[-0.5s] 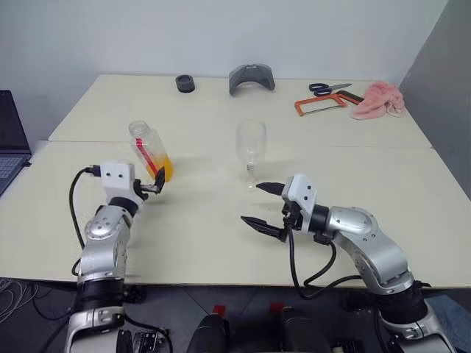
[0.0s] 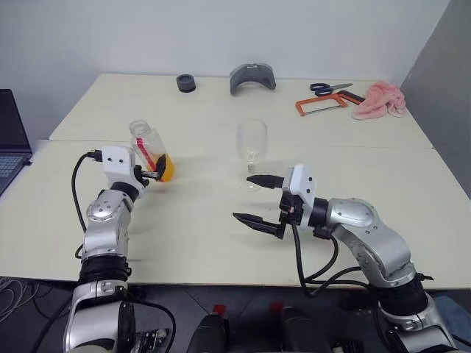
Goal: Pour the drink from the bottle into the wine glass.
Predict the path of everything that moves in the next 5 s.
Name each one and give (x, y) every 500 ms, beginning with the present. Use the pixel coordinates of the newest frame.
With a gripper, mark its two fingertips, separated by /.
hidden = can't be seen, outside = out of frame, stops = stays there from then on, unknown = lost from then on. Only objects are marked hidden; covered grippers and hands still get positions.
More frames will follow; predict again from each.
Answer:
clear bottle of orange drink: (152, 152) (173, 136) (194, 120) (212, 108) (222, 100) (224, 93) (224, 89) (223, 87) (220, 82) (219, 80) (217, 78)
left gripper: (128, 155)/(165, 154) (154, 133)/(187, 138) (180, 112)/(209, 122) (213, 94)/(219, 116) (227, 85)/(222, 112) (228, 78)/(222, 105) (230, 73)/(223, 100) (230, 71)/(223, 99) (227, 68)/(220, 95) (226, 67)/(219, 94) (225, 63)/(219, 90)
right gripper: (247, 179)/(233, 214) (267, 158)/(249, 192) (288, 138)/(266, 169) (295, 135)/(272, 162) (298, 134)/(276, 160) (298, 136)/(276, 162) (297, 137)/(276, 163) (297, 138)/(275, 165) (296, 139)/(274, 166) (294, 142)/(272, 169) (291, 145)/(269, 172)

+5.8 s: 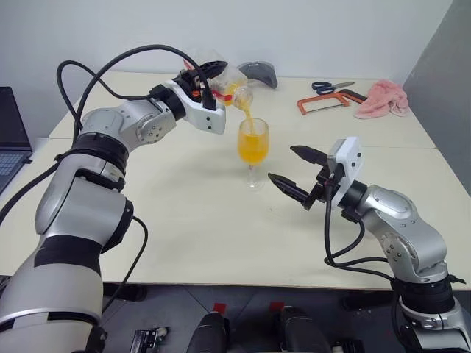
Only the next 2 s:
clear bottle of orange drink: (219, 78) (219, 79) (192, 89) (156, 121) (145, 146)
left gripper: (227, 63)/(220, 90) (224, 62)/(220, 90) (183, 78)/(200, 93) (139, 117)/(169, 118) (127, 144)/(157, 141)
right gripper: (290, 147)/(268, 174) (288, 147)/(265, 174) (279, 150)/(257, 177) (258, 154)/(237, 183) (241, 154)/(220, 184)

